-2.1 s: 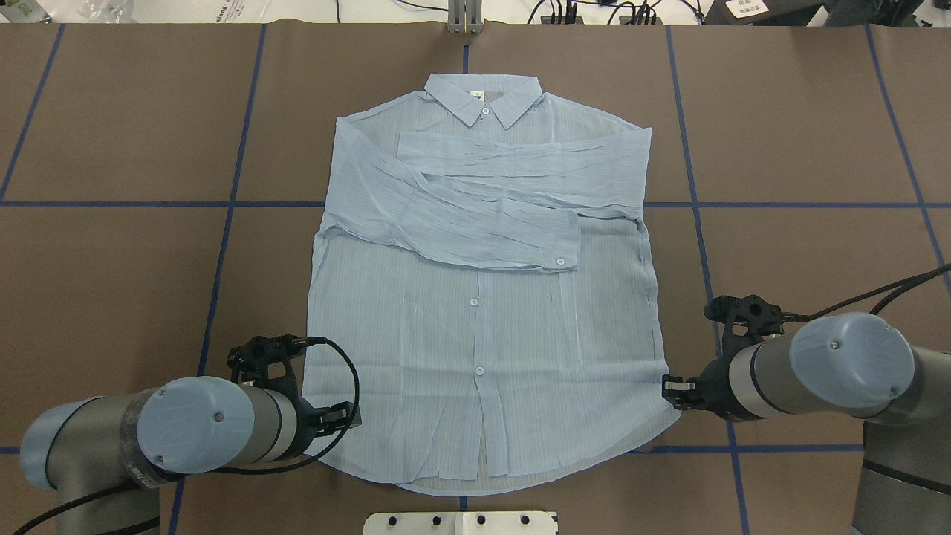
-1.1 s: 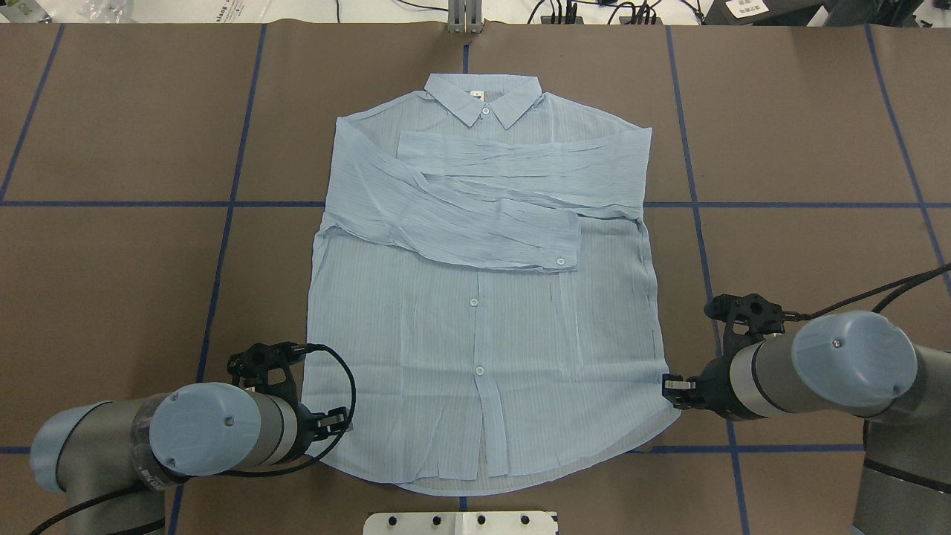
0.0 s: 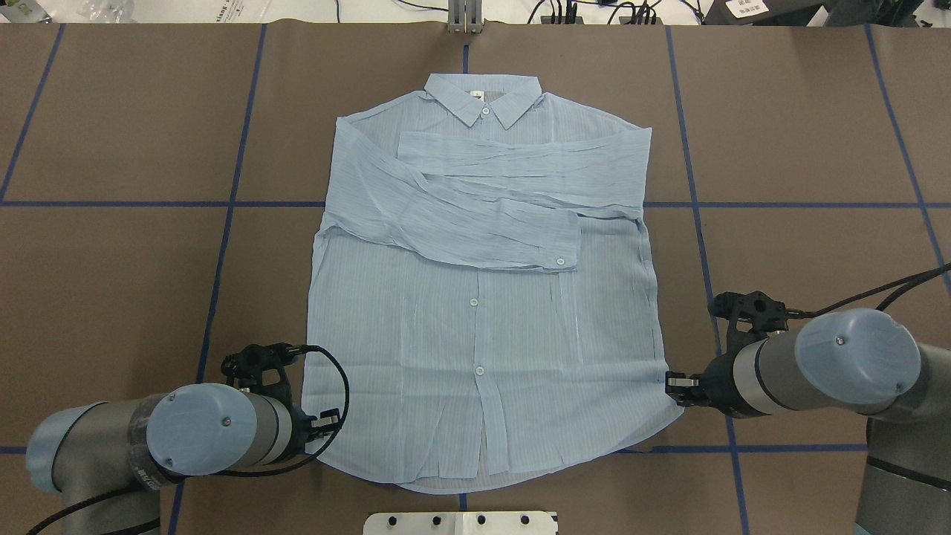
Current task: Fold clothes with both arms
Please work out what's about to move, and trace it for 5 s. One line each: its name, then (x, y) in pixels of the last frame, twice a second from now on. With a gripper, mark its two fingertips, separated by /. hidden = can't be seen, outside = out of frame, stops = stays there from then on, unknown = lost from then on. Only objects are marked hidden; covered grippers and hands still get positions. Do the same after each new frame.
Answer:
light blue shirt: (487, 291) (487, 290) (487, 285) (487, 270) (487, 261) (487, 257) (486, 243) (487, 217) (487, 202) (486, 188) (487, 180)
robot's left gripper: (300, 434)/(324, 428) (311, 429)/(312, 429) (311, 425)/(311, 425) (299, 410)/(299, 409) (294, 393)/(295, 393) (313, 375)/(313, 375) (312, 331)/(312, 331) (299, 283)/(300, 283) (301, 216)/(301, 216) (300, 163)/(301, 163) (318, 122)/(319, 122)
robot's right gripper: (680, 398)/(680, 398) (682, 396)/(682, 396) (687, 385)/(687, 385) (692, 375)/(692, 375) (695, 366)/(695, 366) (696, 348)/(696, 348) (685, 320)/(685, 320) (688, 254)/(688, 254) (673, 185)/(673, 185) (682, 128)/(682, 128) (675, 105)/(675, 105)

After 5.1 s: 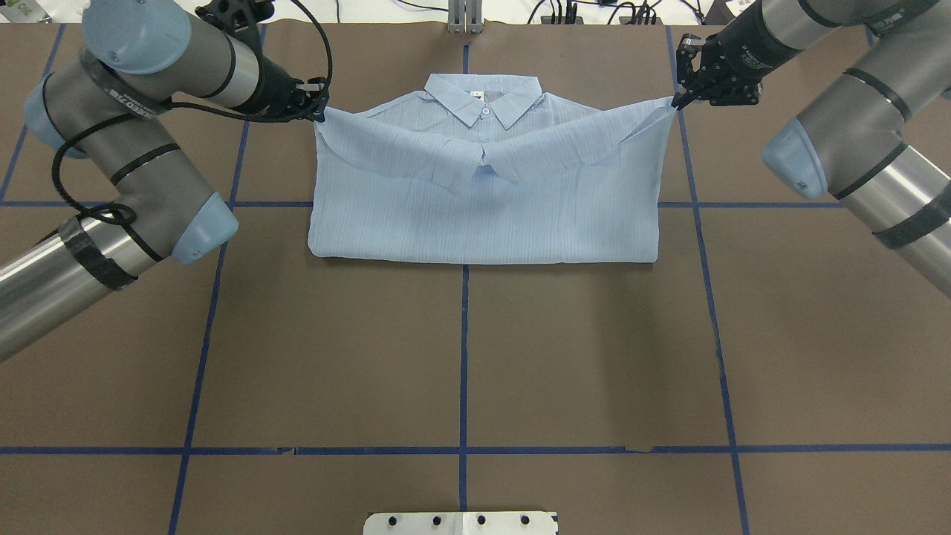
robot's left gripper: (320, 116)/(321, 116) (328, 92)/(329, 92) (321, 98)/(322, 97) (325, 97)/(326, 97) (331, 93)/(333, 93) (306, 98)/(346, 87) stops
robot's right gripper: (674, 102)/(674, 102) (664, 91)/(664, 91) (666, 96)/(666, 96) (663, 98)/(663, 98) (656, 99)/(656, 99) (642, 95)/(666, 107) (619, 119)/(667, 141) (619, 193)/(669, 209) (618, 218)/(666, 232) (629, 226)/(657, 234) (642, 231)/(647, 233)

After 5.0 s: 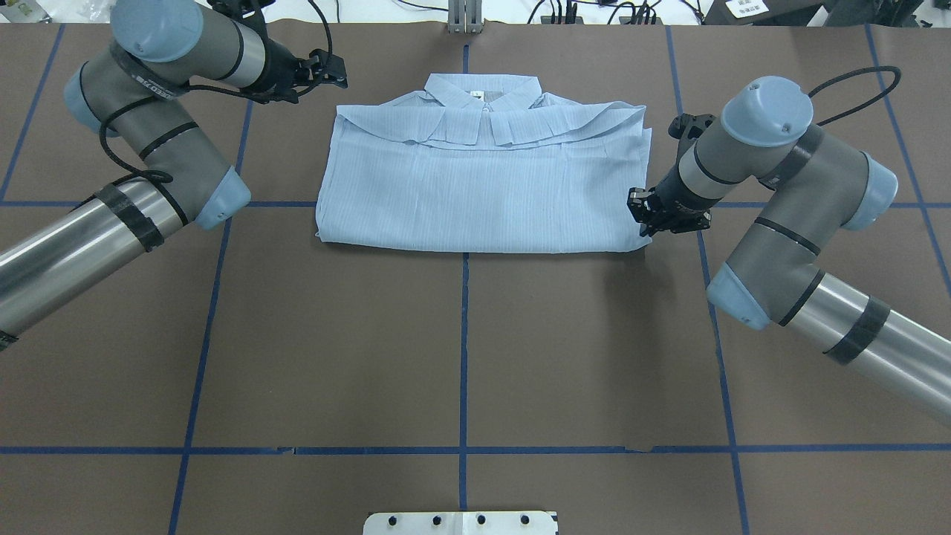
light blue shirt: (486, 174) (495, 179) (534, 212) (577, 272) (603, 339) (605, 364) stops
robot's left gripper: (299, 97)/(344, 84) (299, 94)/(344, 81) (300, 94)/(345, 80) (297, 96)/(342, 81) (286, 103)/(331, 88) (282, 108)/(327, 94) (302, 141)/(347, 127) (361, 231)/(405, 209) (395, 280)/(437, 256) (410, 294)/(449, 272) (414, 293)/(449, 274)
robot's right gripper: (641, 231)/(647, 233) (662, 247)/(662, 247) (697, 297)/(697, 297) (726, 401)/(726, 401) outside outside (621, 484)/(677, 478) (622, 359)/(680, 363) (630, 315)/(688, 323) stops

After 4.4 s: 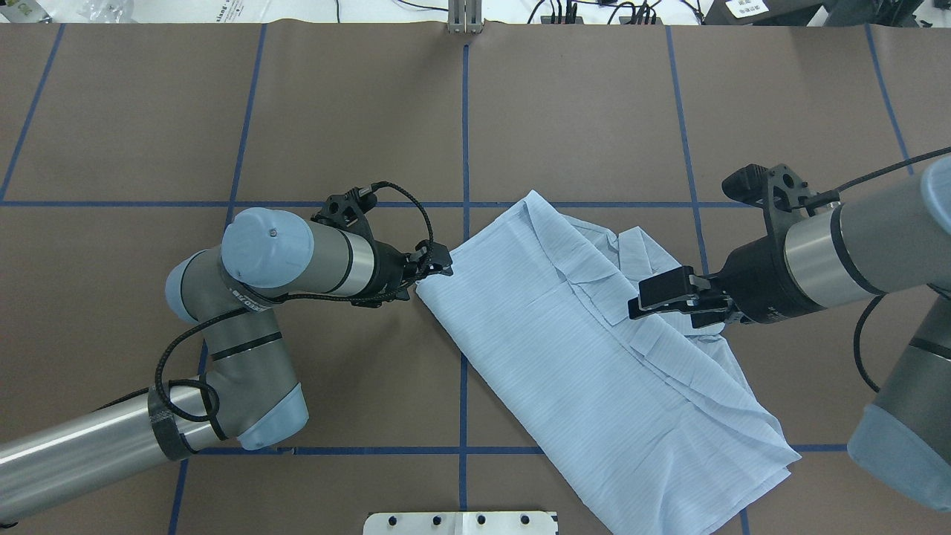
light blue shirt: (605, 367) (605, 367) (605, 367) (605, 366) (560, 332) (527, 299) (508, 273) (500, 261) stops
robot's left gripper: (409, 292)/(448, 270) (413, 293)/(449, 274) (421, 290)/(443, 278) (431, 281)/(432, 281) (397, 214)/(398, 214) (399, 146)/(399, 146) (412, 108)/(412, 108) (417, 92)/(417, 92) (419, 89)/(419, 89) (392, 88)/(417, 75) (320, 123)/(362, 103)
robot's right gripper: (631, 311)/(689, 319) (631, 310)/(689, 318) (632, 309)/(689, 318) (635, 305)/(693, 314) (642, 291)/(699, 301) (647, 280)/(704, 292) (647, 274)/(704, 286) (647, 269)/(705, 281) (637, 262)/(694, 274) (615, 256)/(672, 267) (579, 280)/(637, 283)

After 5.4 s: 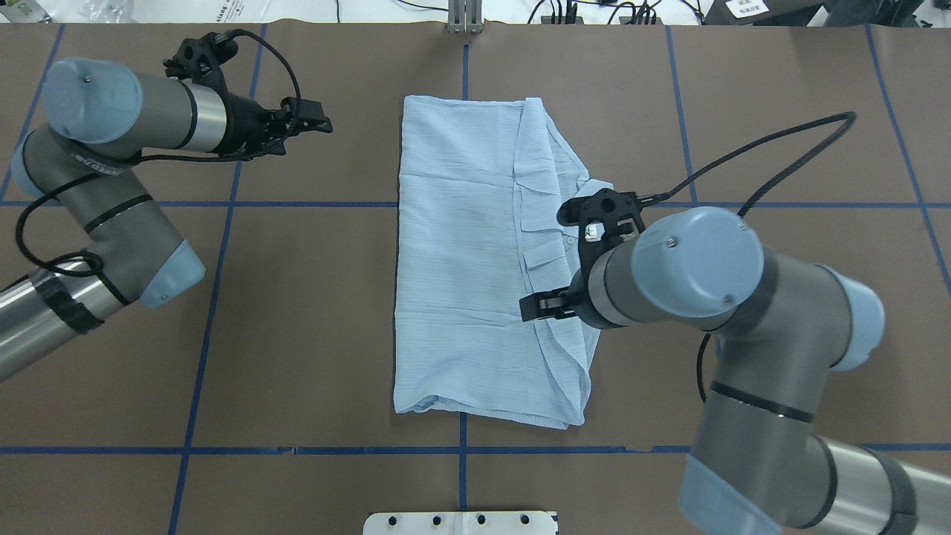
robot's left gripper: (286, 147)/(329, 127) (277, 159)/(324, 137) (279, 160)/(327, 138) (283, 162)/(330, 140) (286, 162)/(333, 141) (290, 164)/(337, 142) (291, 164)/(339, 143) (296, 167)/(343, 146) (302, 166)/(349, 144) (305, 165)/(353, 143) (309, 162)/(357, 141)
robot's right gripper: (538, 311)/(600, 301) (528, 336)/(583, 315) (535, 347)/(586, 323) (538, 353)/(588, 329) (540, 359)/(590, 335) (545, 361)/(594, 337) (550, 356)/(599, 331) (561, 348)/(610, 323) (586, 339)/(635, 313) (625, 334)/(675, 307) (621, 299)/(673, 273)

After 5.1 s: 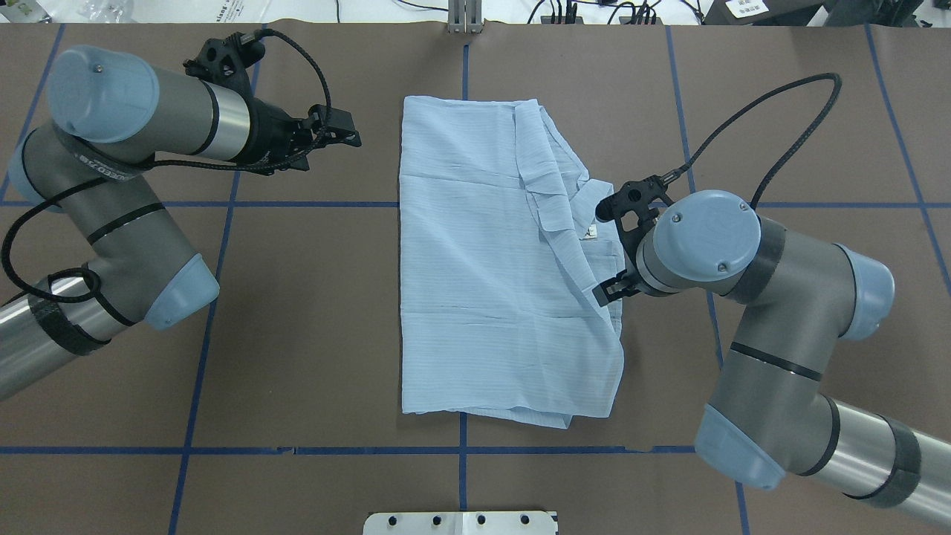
robot's left gripper: (309, 162)/(357, 141) (309, 161)/(357, 140) (309, 156)/(357, 135) (314, 151)/(362, 129) (316, 149)/(364, 127) (319, 147)/(367, 125) (320, 147)/(369, 125) (321, 147)/(369, 124) (322, 149)/(371, 127) (365, 218)/(413, 193) (390, 326)/(438, 298)
robot's right gripper: (612, 290)/(665, 264) (564, 257)/(616, 234) (553, 255)/(601, 232) (541, 251)/(588, 229) (557, 255)/(603, 232) (567, 252)/(613, 229) (593, 240)/(638, 215) (637, 218)/(682, 192) (614, 192)/(661, 167) (619, 214)/(669, 195) (636, 243)/(690, 233)

